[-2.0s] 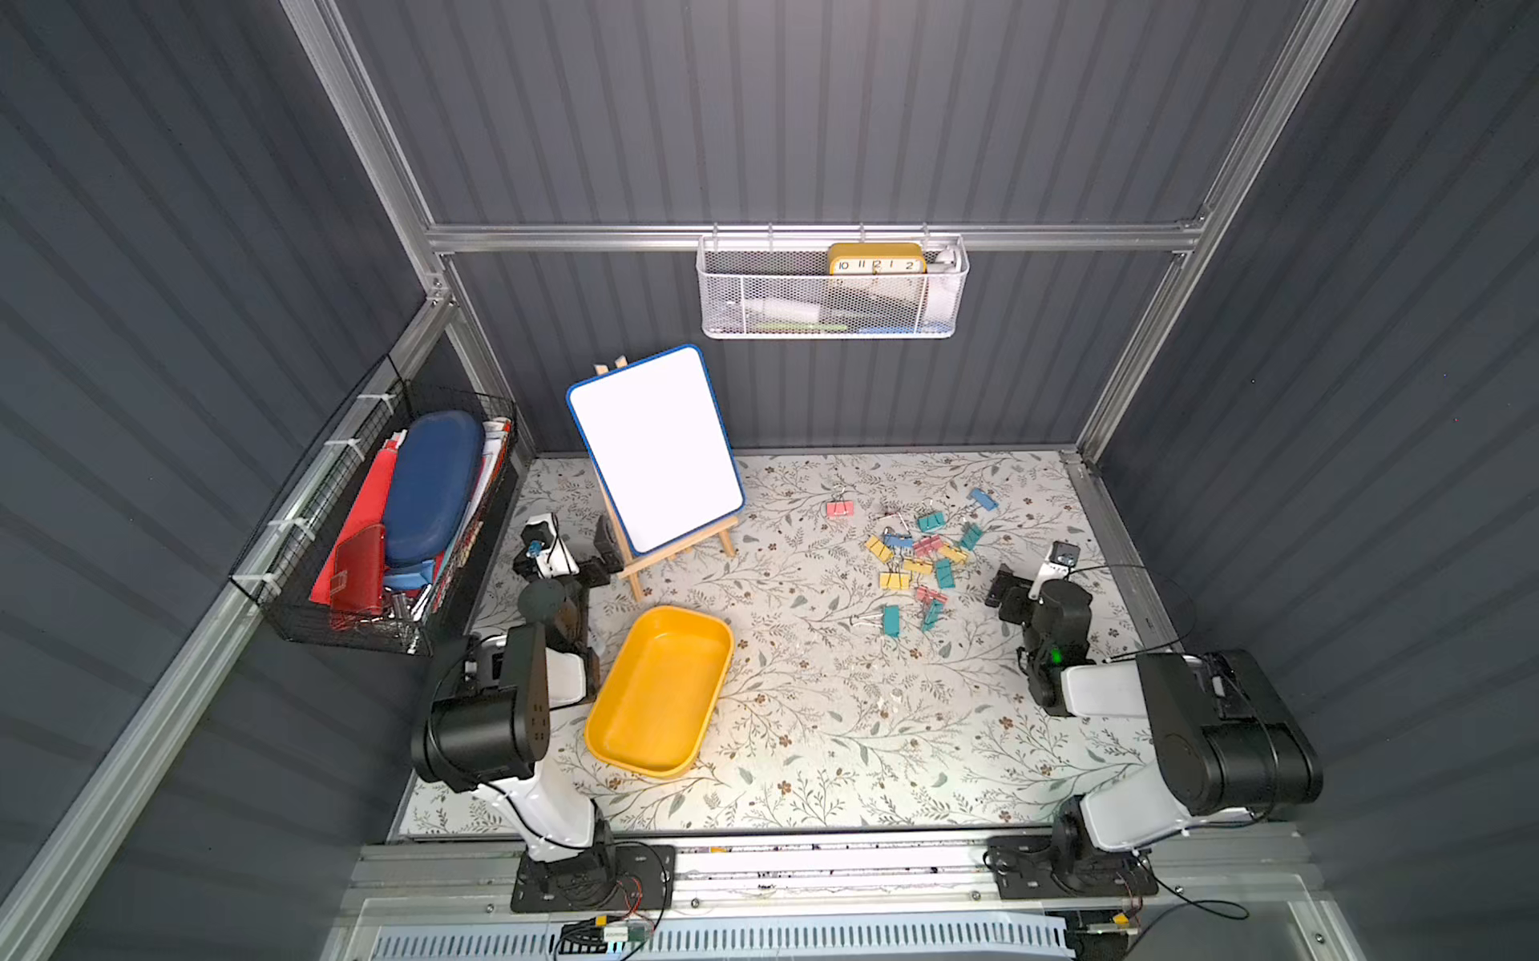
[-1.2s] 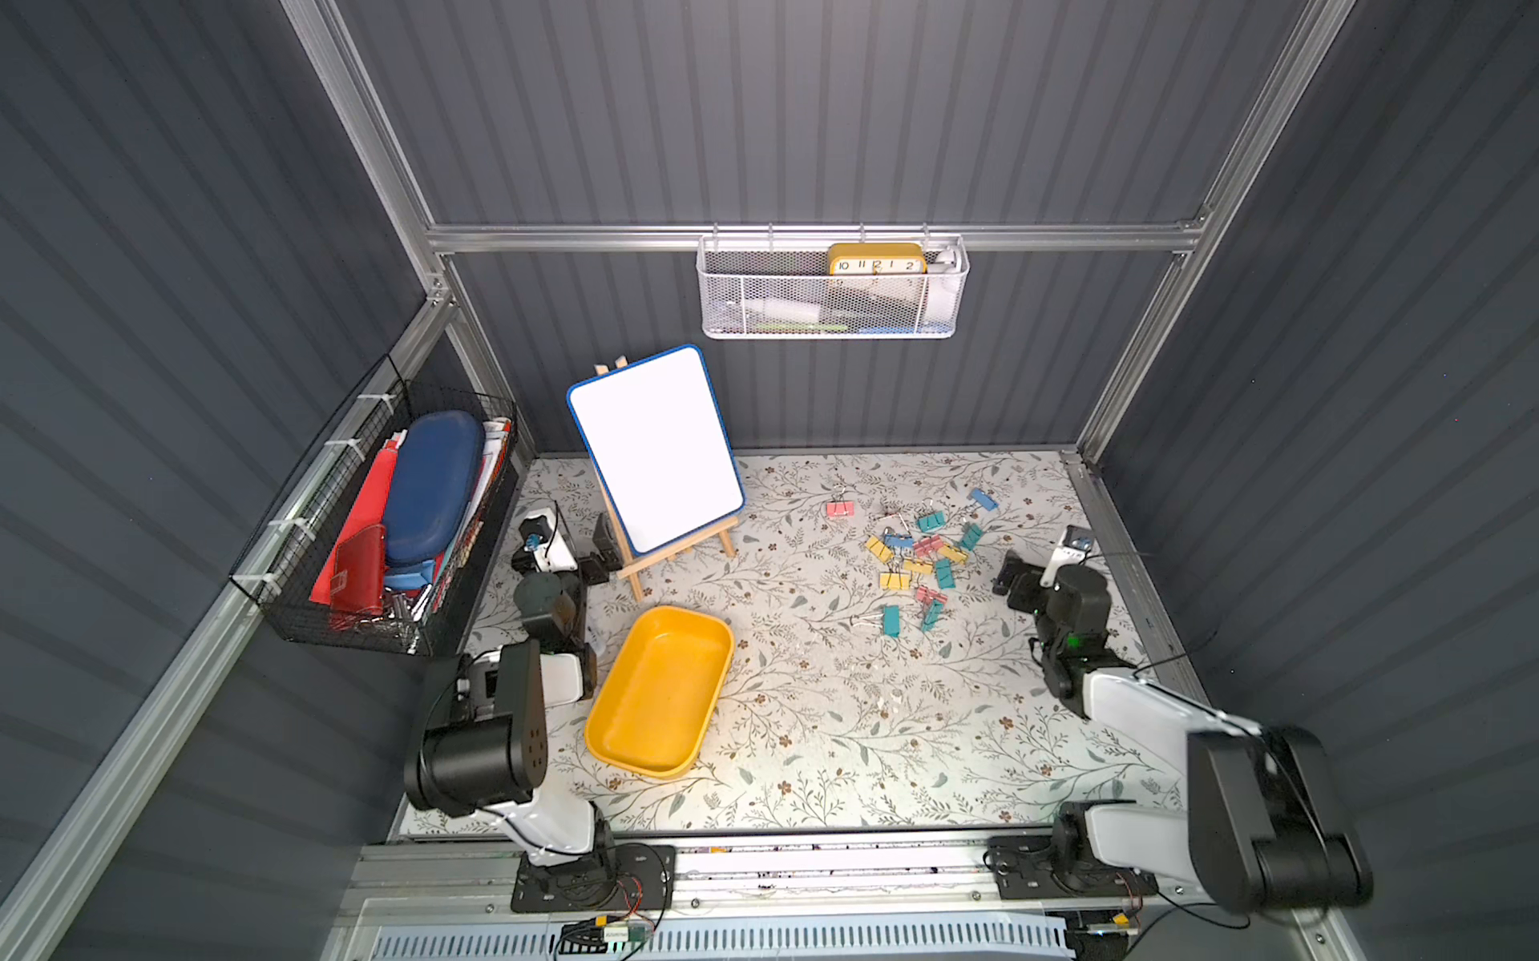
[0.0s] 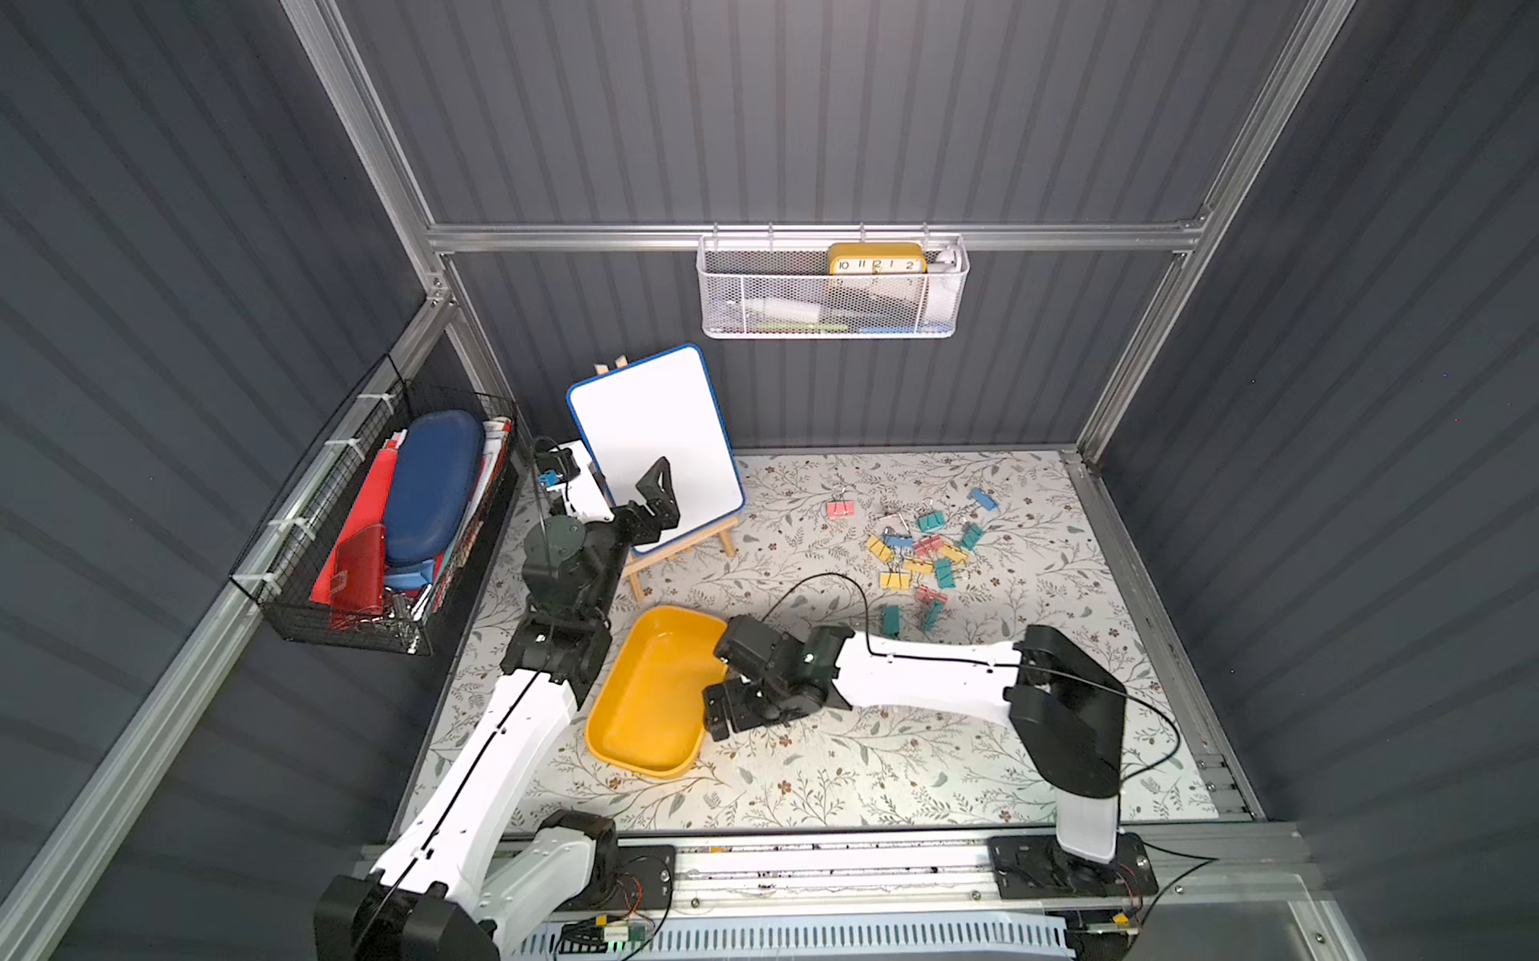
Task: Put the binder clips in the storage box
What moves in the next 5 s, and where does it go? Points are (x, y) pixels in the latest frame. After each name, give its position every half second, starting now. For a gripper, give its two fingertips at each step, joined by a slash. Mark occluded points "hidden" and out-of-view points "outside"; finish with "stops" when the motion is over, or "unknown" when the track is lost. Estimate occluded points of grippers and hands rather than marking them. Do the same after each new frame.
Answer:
yellow storage box: (659, 690) (669, 692) (775, 701) (790, 697) (807, 697) (830, 701) stops
teal binder clip: (890, 620) (890, 620) hidden (890, 620) (890, 620) (890, 620) (890, 620) (890, 620) hidden (895, 572) (886, 559)
left gripper: (601, 468)/(666, 459) (616, 476)/(678, 466) (636, 477)/(697, 472) (675, 483)/(733, 489) (698, 492)/(754, 497) (707, 490)/(762, 495) (702, 486)/(758, 490) (702, 491)/(757, 495) (709, 491)/(763, 496) (767, 486)/(804, 494) (843, 522)/(857, 534)
right gripper: (714, 738)/(707, 697) (724, 735)/(714, 706) (818, 684)/(810, 658) (858, 707)/(855, 679) (890, 715)/(888, 691) (912, 691)/(910, 652) (878, 620)/(905, 624) (878, 622)/(902, 629) (880, 615)/(893, 618) (891, 584)/(883, 570) (881, 568)/(874, 556)

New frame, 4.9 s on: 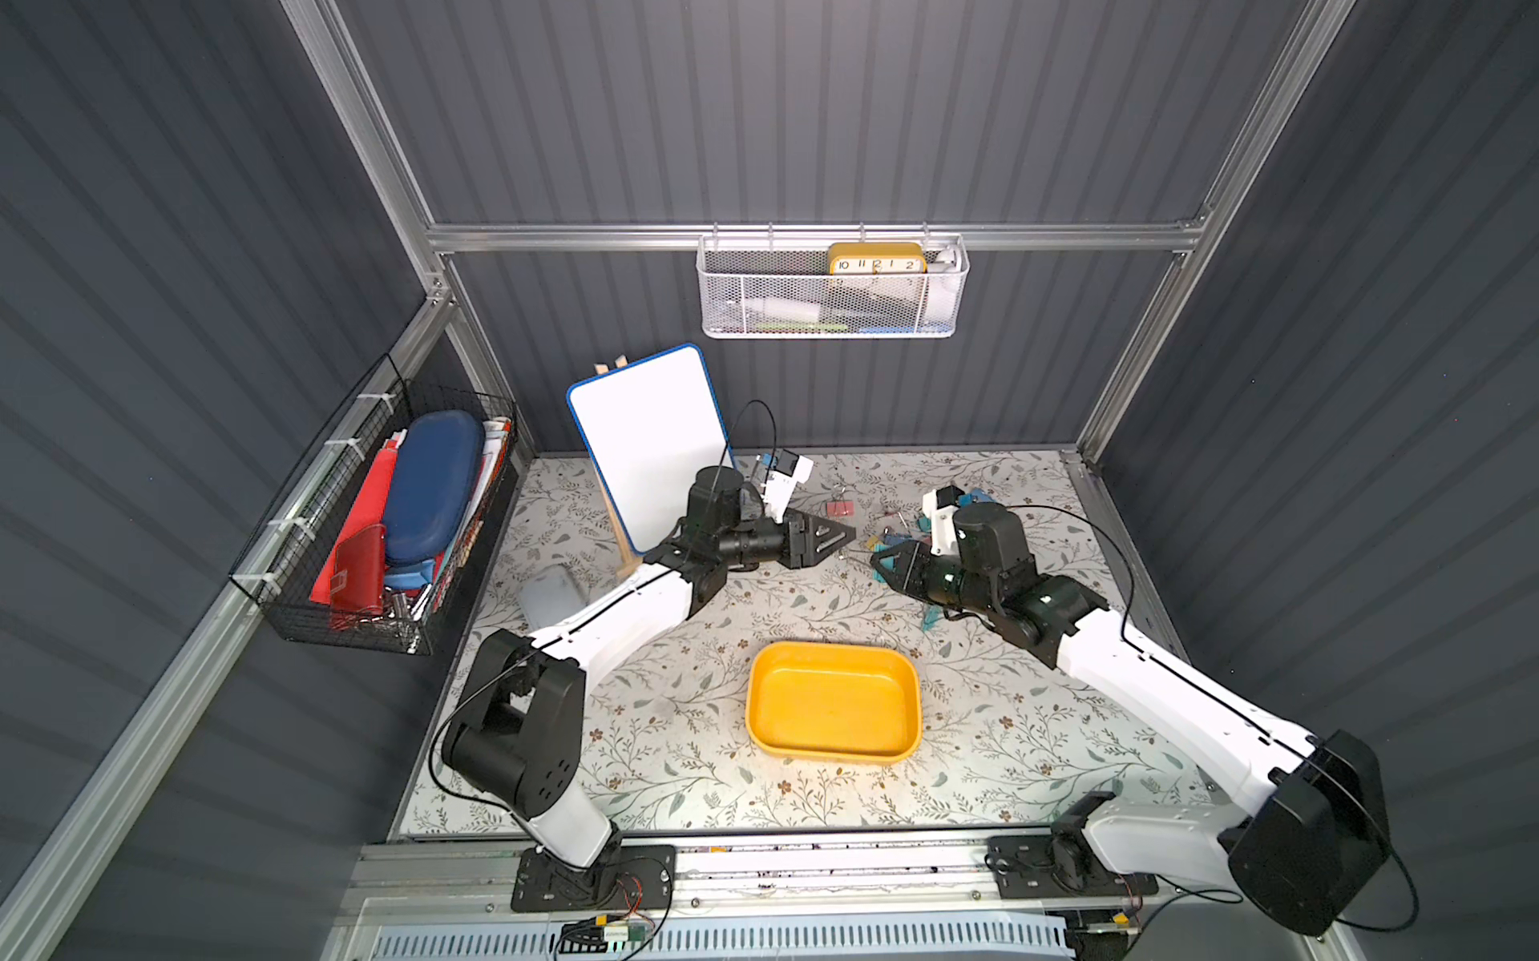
teal binder clip: (885, 560) (891, 550) (892, 545) (863, 595) hidden hidden (798, 673) stops
teal binder clip: (931, 615) (931, 615) (931, 615) (931, 615) (931, 615) (931, 615) (931, 615) (931, 616) (929, 616) (921, 602) (838, 643)
left gripper: (842, 521)/(856, 533) (851, 526)/(862, 538) (854, 526)/(864, 536) (840, 575)/(845, 596) (803, 660)/(815, 670) (797, 669)/(809, 679) (814, 660)/(836, 670) (815, 561)/(849, 558) (814, 567)/(846, 564) (811, 567)/(844, 562) (762, 565)/(794, 555)
right gripper: (880, 569)/(873, 557) (886, 562)/(879, 550) (886, 566)/(878, 543) (918, 563)/(909, 534) (914, 580)/(905, 554) (912, 591)/(900, 564) (915, 600)/(907, 573) (920, 615)/(923, 591) (931, 616)/(932, 602) (933, 613)/(931, 598) (849, 660)/(847, 641)

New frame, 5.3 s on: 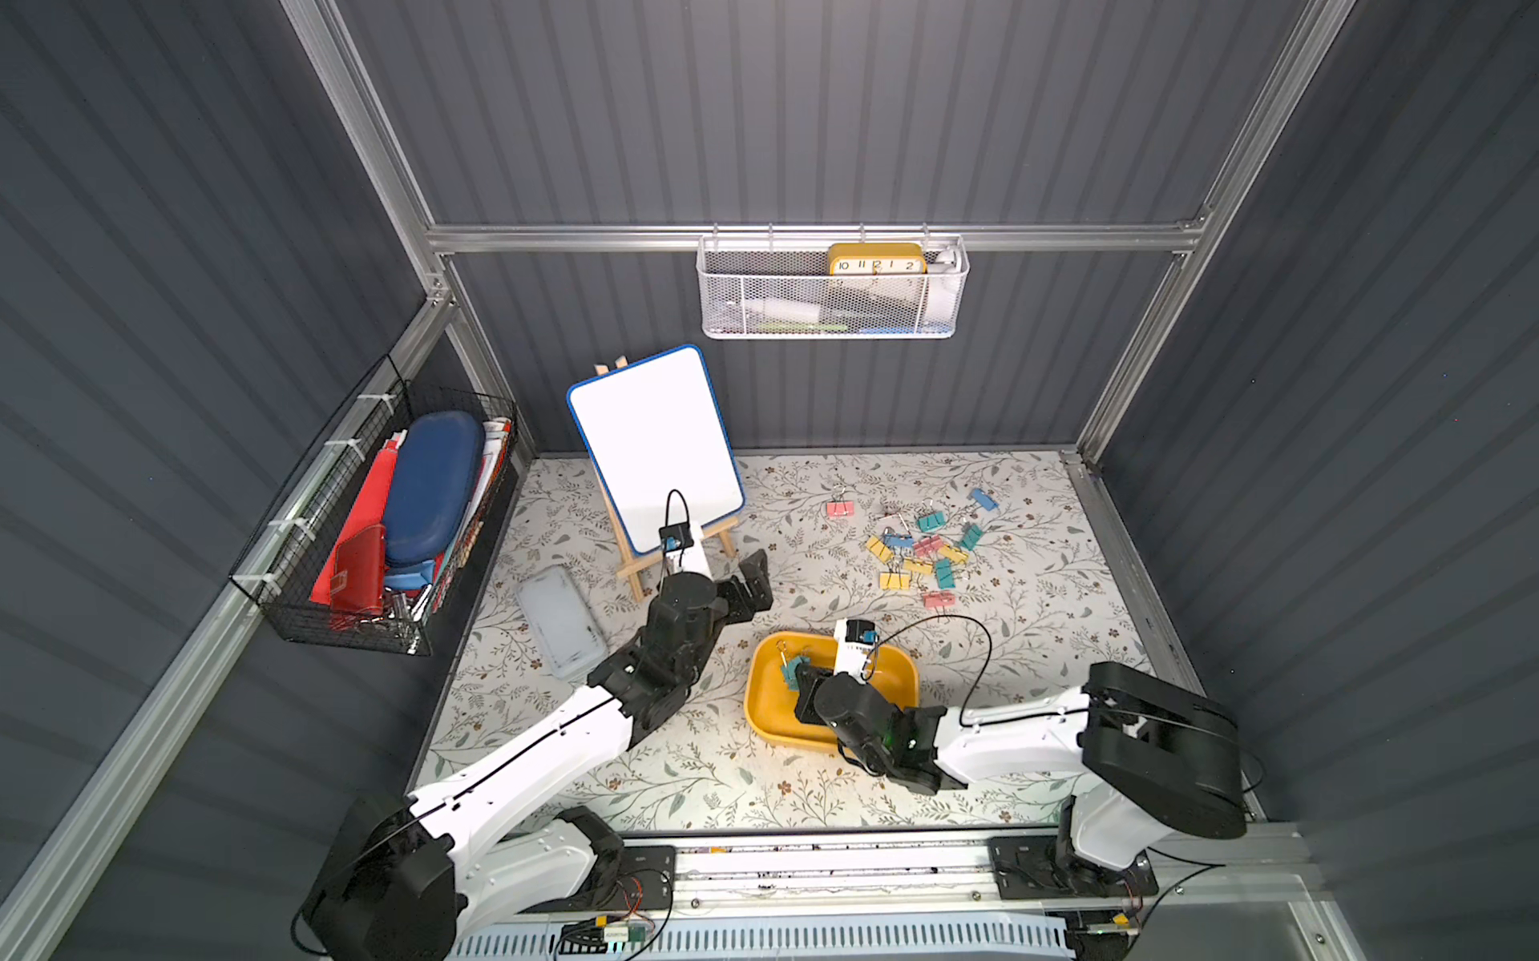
yellow binder clip: (897, 581) (897, 581) (897, 581) (897, 581) (897, 581) (893, 579) (890, 577) hidden hidden hidden (791, 704)
left gripper: (733, 565)/(765, 550) (694, 543)/(727, 530) (707, 536)/(745, 526) (715, 534)/(755, 524) stops
right gripper: (801, 687)/(798, 665) (786, 692)/(782, 661) (857, 579)/(862, 542) (884, 559)/(894, 542) (885, 562)/(897, 562) (889, 560)/(898, 557) (880, 577)/(887, 569) (835, 650)/(841, 638) (804, 698)/(810, 679) (805, 695)/(813, 666) (910, 593)/(914, 566)

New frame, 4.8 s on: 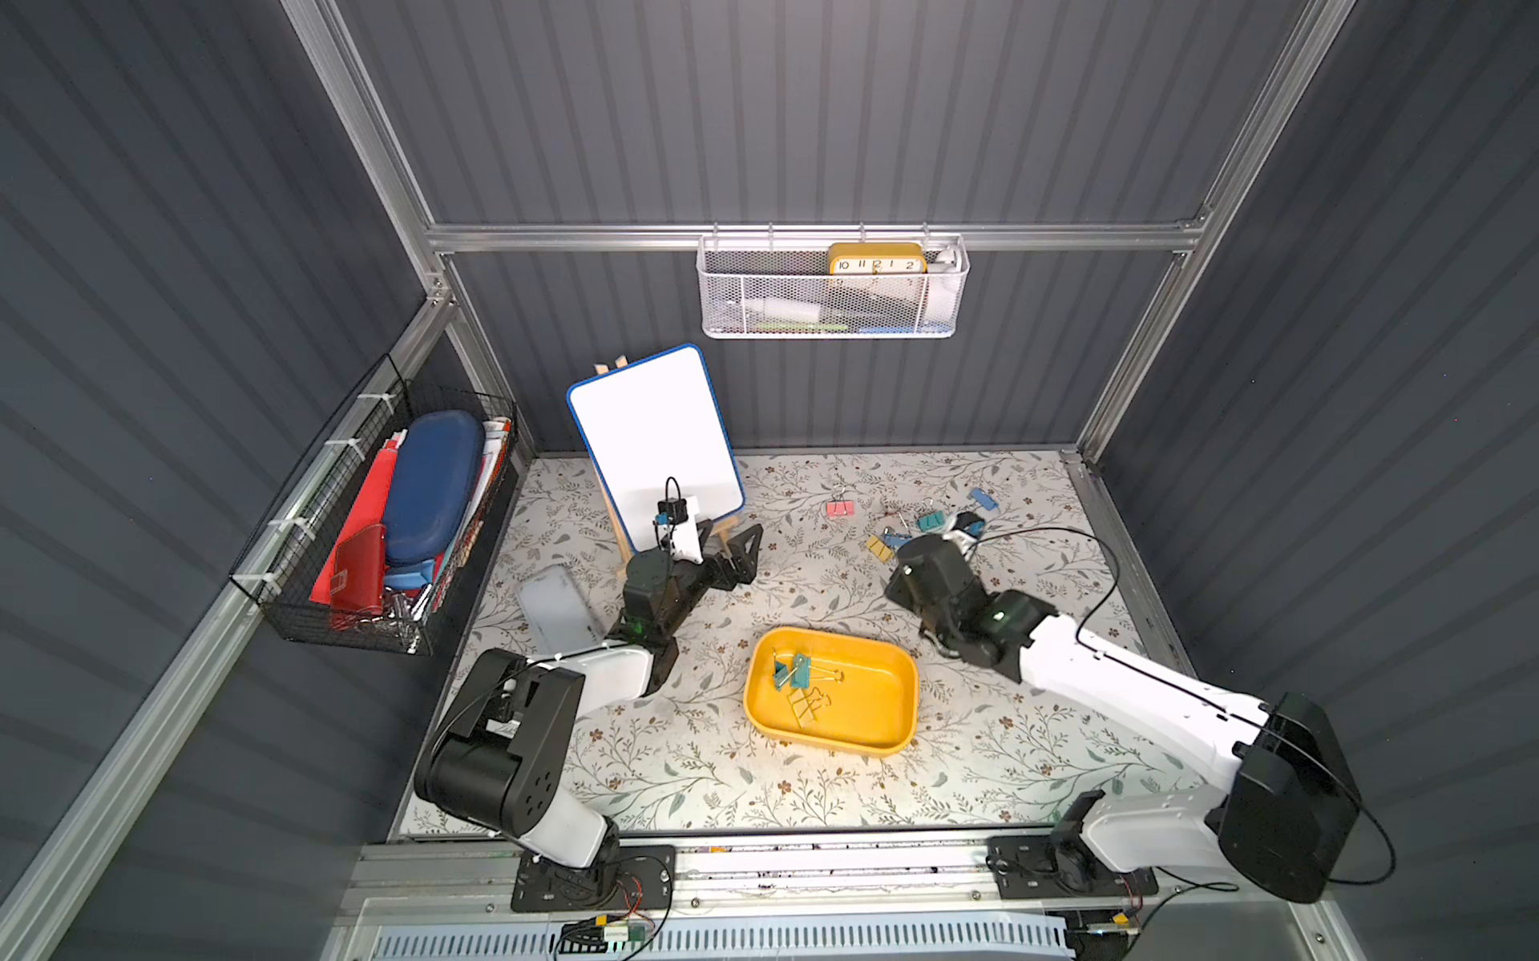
pink binder clip: hidden (938, 601) (938, 601) (915, 612) (813, 656) (779, 709) stops
left gripper: (719, 533)/(762, 526) (726, 536)/(769, 533) (772, 555)/(815, 555) (764, 554)/(807, 553) (733, 543)/(774, 538) stops
right gripper: (887, 593)/(899, 565) (945, 593)/(935, 567) (947, 608)/(940, 589) (925, 612)/(917, 597) (825, 663)/(822, 646) (782, 706)/(779, 687) (803, 675)/(794, 646) (875, 545)/(877, 524) (876, 528)/(893, 537) (878, 535)/(886, 539) (878, 533)/(878, 521)

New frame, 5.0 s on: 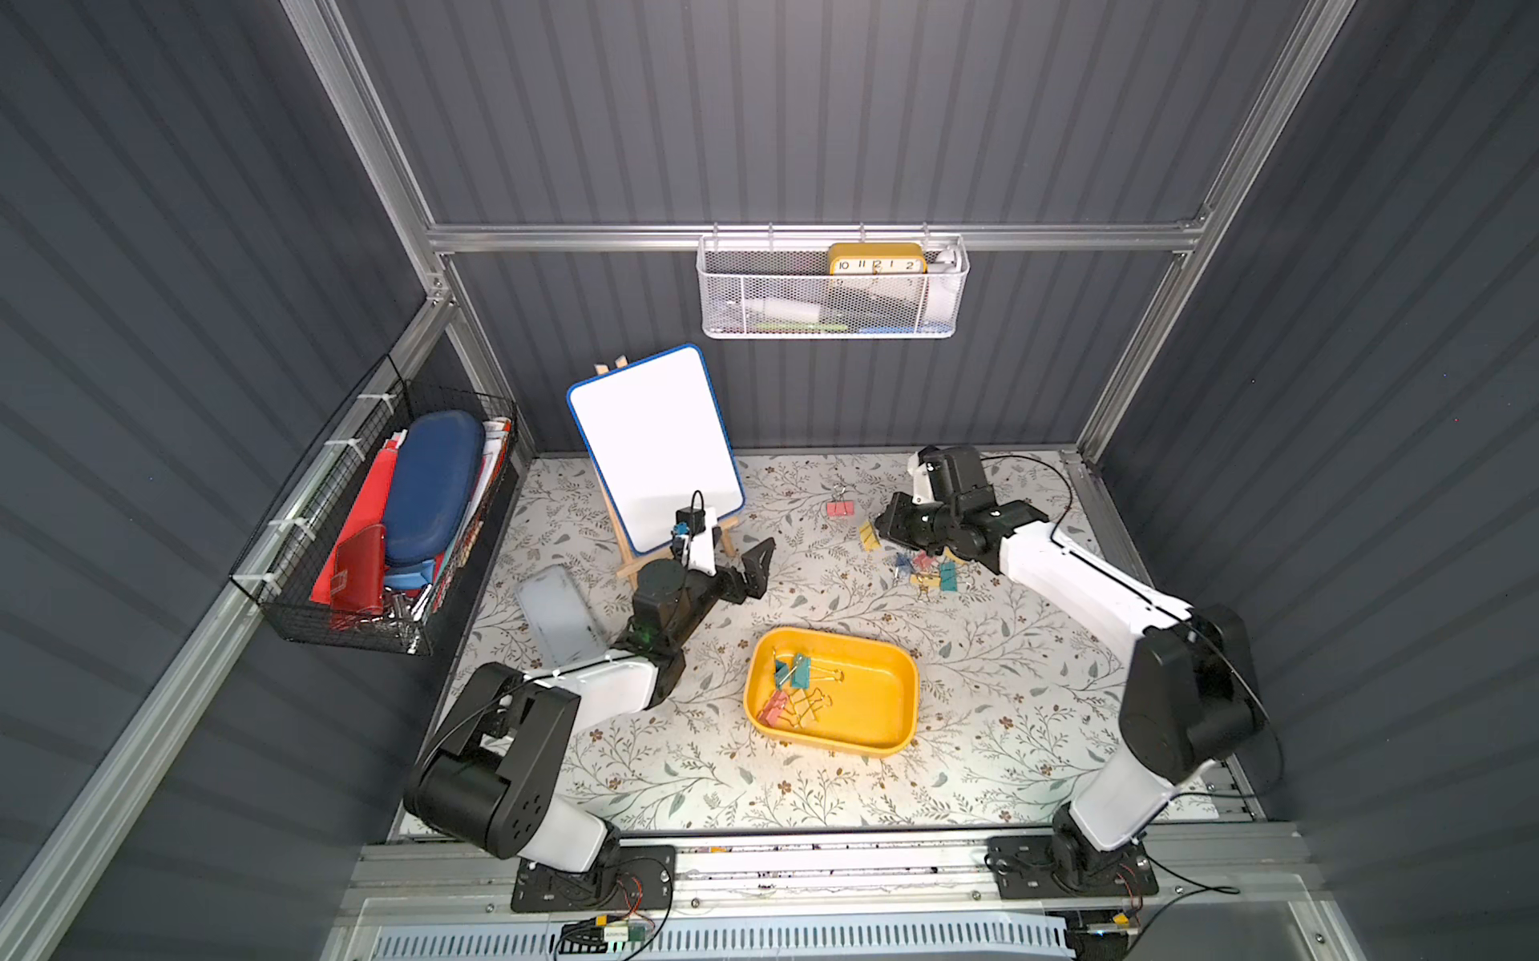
yellow binder clip: (868, 536) (848, 638) (825, 674) stops
yellow binder clip: (923, 579) (923, 579) (923, 579) hidden hidden (923, 580) (921, 585) (899, 592) (858, 615) (847, 672) (837, 680)
right gripper: (878, 533)/(878, 521) (862, 649)/(860, 633) (835, 688)/(831, 665) (866, 634)/(863, 599) (908, 599)/(896, 568) (933, 587)/(915, 559) (933, 592)/(920, 571) (916, 595)/(907, 581) (876, 621)/(871, 608) (860, 669)/(859, 653) (866, 663)/(862, 638)

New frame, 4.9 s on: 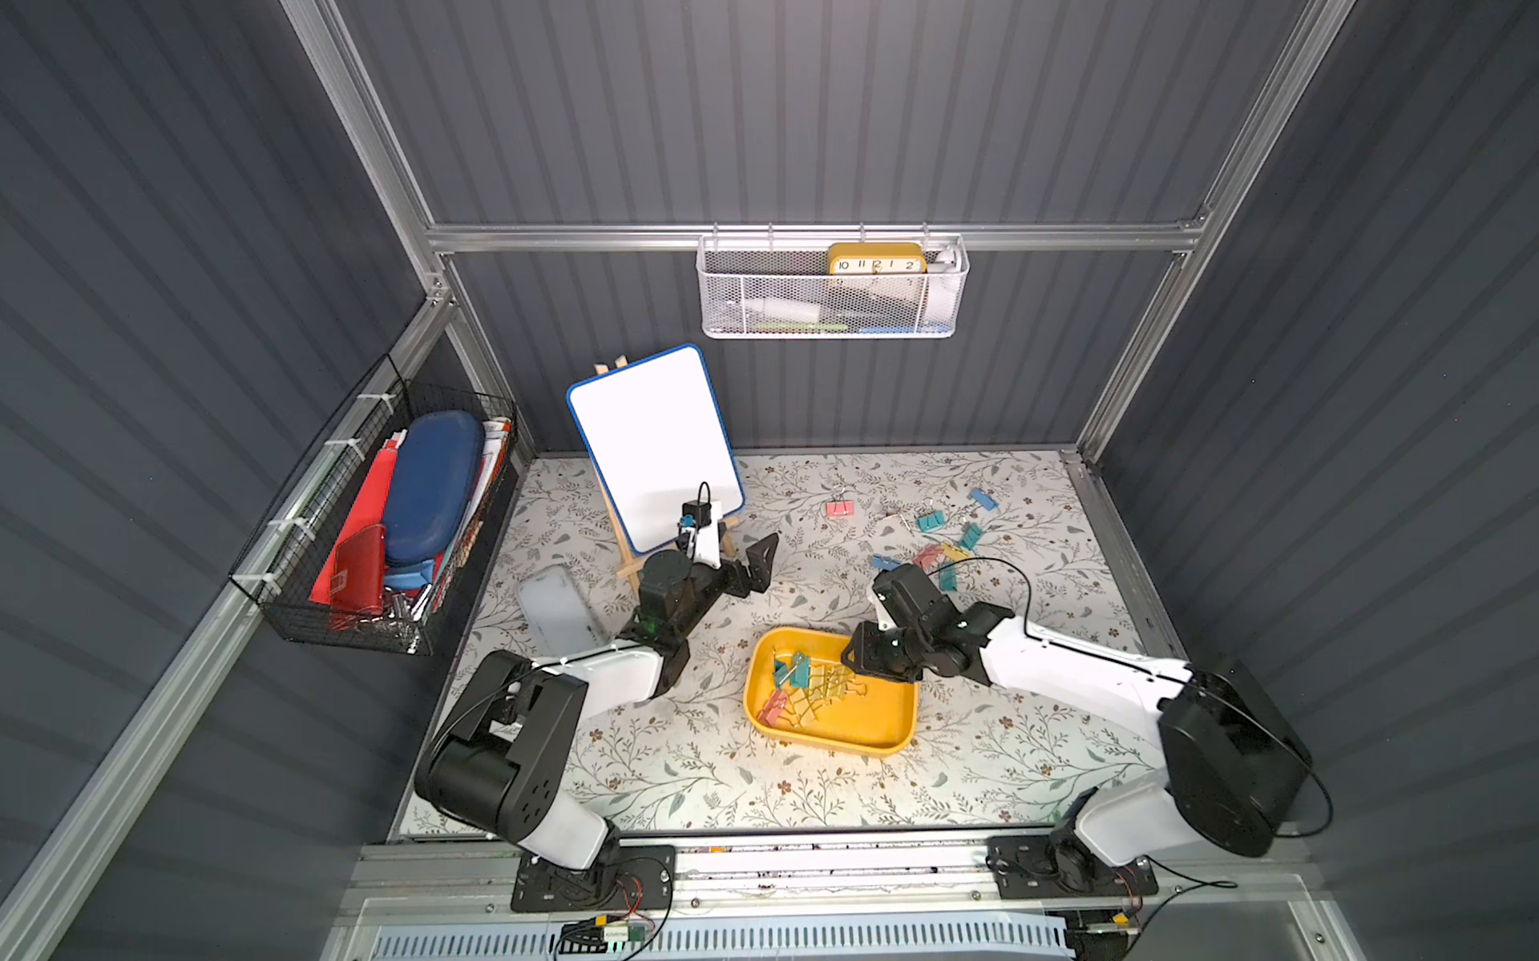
blue binder clip: (885, 565) (885, 565) hidden hidden (885, 565) (885, 563) hidden (777, 724) (754, 708) stops
left gripper: (736, 538)/(779, 533) (866, 524)/(890, 526) (886, 554)/(912, 534) (876, 577)/(908, 556) (869, 581)/(895, 563) (873, 573)/(890, 559) (862, 552)/(879, 544) (771, 718)/(788, 722) (749, 715)/(771, 712) (721, 648)/(742, 652) (692, 559)/(708, 575)
right gripper: (851, 673)/(846, 649) (962, 601)/(959, 567) (976, 607)/(971, 575) (977, 608)/(972, 577) (976, 608)/(971, 577) (976, 608)/(971, 577) (976, 608)/(971, 577) (974, 613)/(969, 582) (972, 615)/(967, 585) (950, 595)/(941, 567) (920, 567)/(906, 540)

